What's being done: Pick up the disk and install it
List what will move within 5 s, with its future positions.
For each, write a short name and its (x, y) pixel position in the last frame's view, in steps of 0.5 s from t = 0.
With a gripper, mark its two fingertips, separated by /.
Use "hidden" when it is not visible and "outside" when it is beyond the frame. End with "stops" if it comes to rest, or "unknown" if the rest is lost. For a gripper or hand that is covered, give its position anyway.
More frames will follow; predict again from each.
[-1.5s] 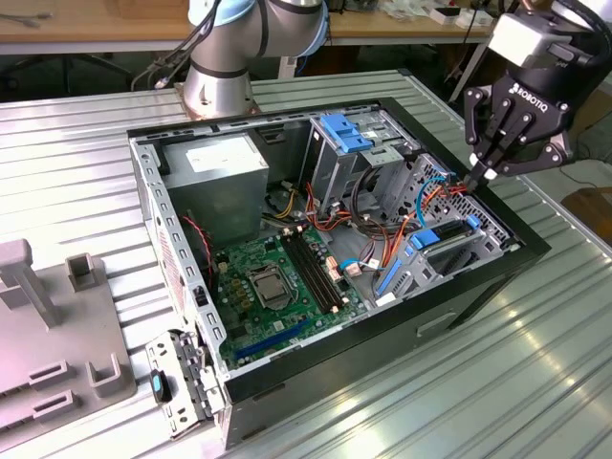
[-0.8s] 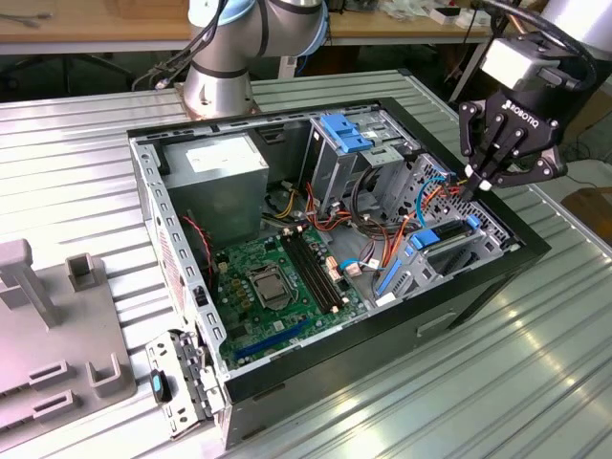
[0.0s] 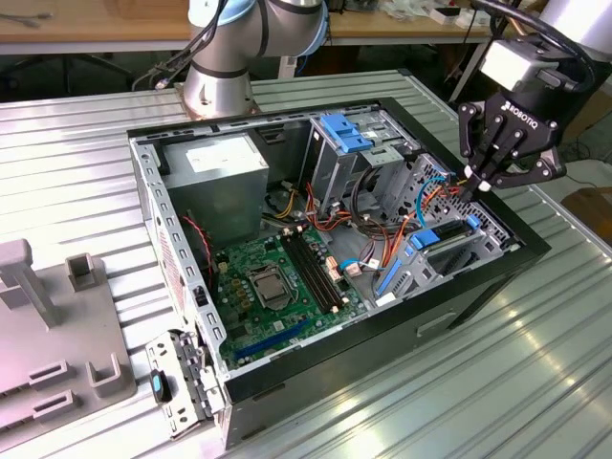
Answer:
black SATA power connector with coloured wires: (467, 187) (470, 186) (473, 184) (477, 182) stops
gripper: (467, 194)/(468, 195) (467, 194)/(468, 195) (474, 193)/(474, 193) (481, 190)/(481, 191) (483, 186)/(483, 186) (486, 176)/(487, 176) (484, 169)/(484, 169) stops

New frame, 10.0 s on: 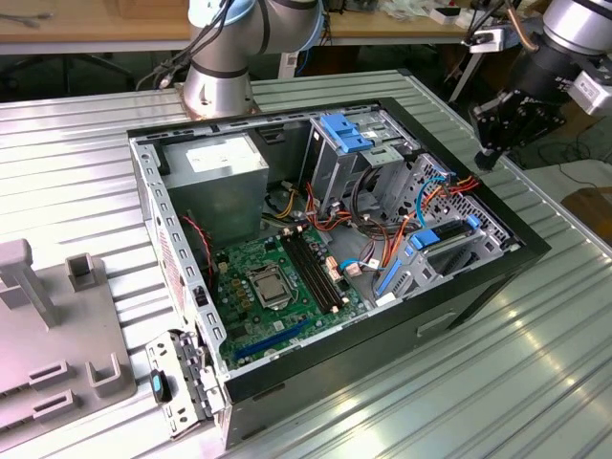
gripper: (484, 162)/(484, 162) (482, 161)/(483, 161) (481, 161)/(481, 161) (482, 163)/(482, 163) (482, 166)/(483, 166) (480, 167)/(485, 166) (479, 168)/(486, 166) (476, 171)/(488, 168) (474, 174)/(486, 171) stops

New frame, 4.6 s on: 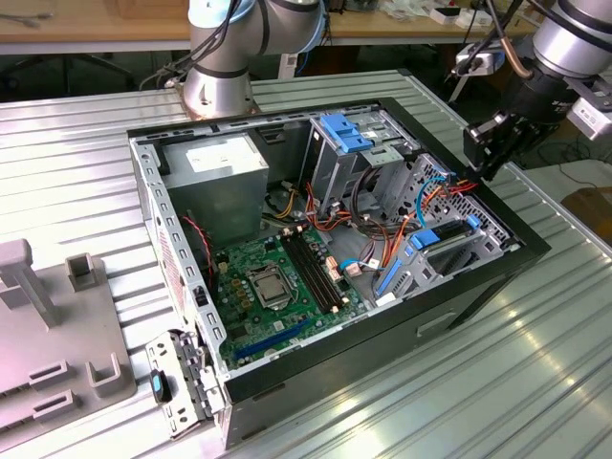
gripper: (473, 175)/(485, 172) (474, 176)/(486, 173) (477, 176)/(484, 175) (478, 176)/(482, 175) (479, 175)/(483, 174) (481, 172)/(485, 171) (482, 174)/(487, 173) (483, 174)/(488, 174) stops

